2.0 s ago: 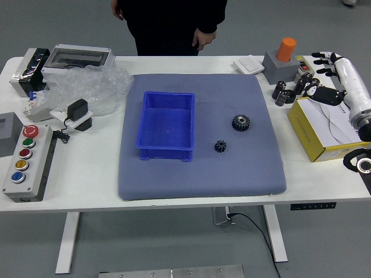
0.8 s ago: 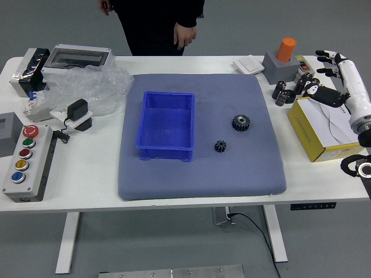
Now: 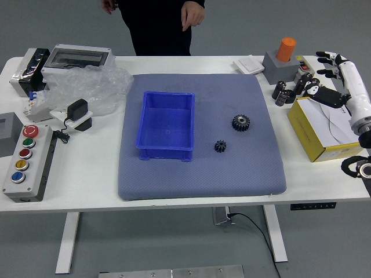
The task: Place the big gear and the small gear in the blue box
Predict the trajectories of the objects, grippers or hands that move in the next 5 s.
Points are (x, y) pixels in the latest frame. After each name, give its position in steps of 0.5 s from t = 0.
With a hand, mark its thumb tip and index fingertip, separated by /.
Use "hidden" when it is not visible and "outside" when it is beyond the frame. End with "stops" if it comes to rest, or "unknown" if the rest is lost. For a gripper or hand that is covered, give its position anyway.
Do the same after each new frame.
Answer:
white and black robot hand: (304, 88)/(316, 54) (304, 88)/(316, 54) (303, 89)/(314, 55) (285, 97)/(293, 67) (263, 108)/(268, 82) (241, 119)/(242, 97) (229, 125)/(228, 105) (232, 124)/(230, 104) (236, 126)/(234, 106) (236, 128)/(235, 108) (236, 130)/(236, 110)
human hand on the left: (114, 9)/(111, 14) (130, 23)/(126, 30) (142, 29)/(142, 33) (147, 33)/(147, 40) (150, 36)/(149, 48) (153, 39)/(151, 55) (144, 35)/(144, 48) (130, 37)/(132, 44) (126, 43)/(127, 48) (126, 40)/(126, 46) (128, 40)/(130, 47)
human hand on the right: (183, 25)/(183, 31) (203, 47)/(222, 67) (209, 41)/(211, 51) (217, 40)/(216, 48) (226, 41)/(224, 48) (234, 42)/(233, 49) (237, 45)/(236, 51) (228, 45)/(227, 49) (223, 41)/(222, 46) (223, 46)/(224, 51) (227, 41)/(228, 46)

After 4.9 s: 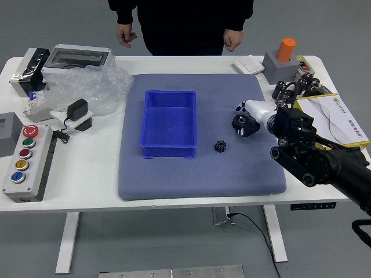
big black gear: (241, 123) (241, 123) (241, 123) (242, 121) (243, 115) (241, 103) (214, 88) (181, 93) (166, 107) (159, 131) (156, 137)
white and black robot hand: (237, 130)/(236, 110) (235, 132)/(234, 111) (235, 130)/(236, 115) (236, 127)/(237, 114) (237, 119)/(239, 107) (237, 107)/(237, 95) (213, 94)/(210, 79) (180, 100)/(175, 84) (164, 114)/(160, 97) (160, 117)/(163, 85) (181, 113)/(187, 80)
human hand on the left: (128, 40)/(130, 47) outside outside outside outside outside outside (136, 29)/(137, 34) (137, 32)/(139, 37) (136, 18)/(134, 26) (134, 23)/(135, 33)
human hand on the right: (227, 45)/(228, 50) (229, 28)/(228, 32) outside outside (228, 8)/(227, 13) (221, 12)/(225, 16) (216, 15)/(217, 20) (216, 36)/(217, 42) (217, 47)/(219, 53) (204, 27)/(203, 37) (193, 32)/(196, 36)

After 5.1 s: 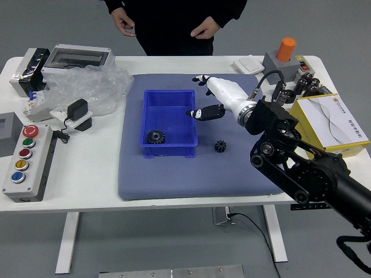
small black gear: (220, 146) (220, 146) (220, 146) (220, 146) (220, 146) (220, 146) (220, 146) (220, 147) (221, 146) (221, 144) (224, 134)
white and black robot hand: (187, 112)/(193, 80) (205, 127)/(210, 105) (212, 138)/(215, 121) (213, 146)/(214, 131) (215, 150)/(215, 135) (217, 152)/(215, 137) (219, 155)/(214, 139) (220, 154)/(215, 141) (220, 152)/(216, 141) (221, 151)/(216, 139) (224, 141)/(219, 130)
human hand on the left: (134, 25)/(135, 35) (134, 13)/(133, 24) (136, 16)/(134, 26) (136, 9)/(135, 23) (131, 11)/(132, 22) (125, 25)/(126, 30) (129, 30)/(130, 36) (129, 31)/(130, 37) stops
human hand on the right: (191, 34)/(196, 37) (185, 16)/(190, 29) (185, 21)/(190, 33) (180, 14)/(187, 31) (178, 18)/(182, 32) (181, 33)/(188, 40) (185, 43)/(193, 46) (209, 52)/(215, 53) stops

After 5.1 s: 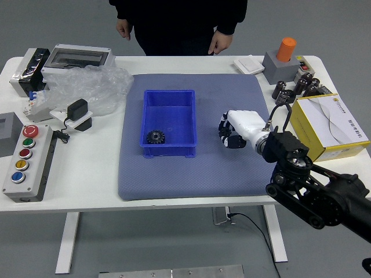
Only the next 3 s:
small black gear: (224, 132) (220, 105) (198, 97) (179, 113) (169, 132) (169, 127) (169, 127)
white and black robot hand: (224, 139)/(220, 127) (221, 112)/(215, 98) (199, 104)/(193, 89) (179, 109)/(174, 91) (171, 112)/(170, 87) (192, 98)/(196, 64) (220, 75)/(231, 41)
human hand on the left: (128, 34)/(129, 40) (128, 18)/(129, 22) outside outside outside outside outside
human hand on the right: (209, 53)/(215, 54) (222, 22)/(224, 25) outside outside outside outside outside

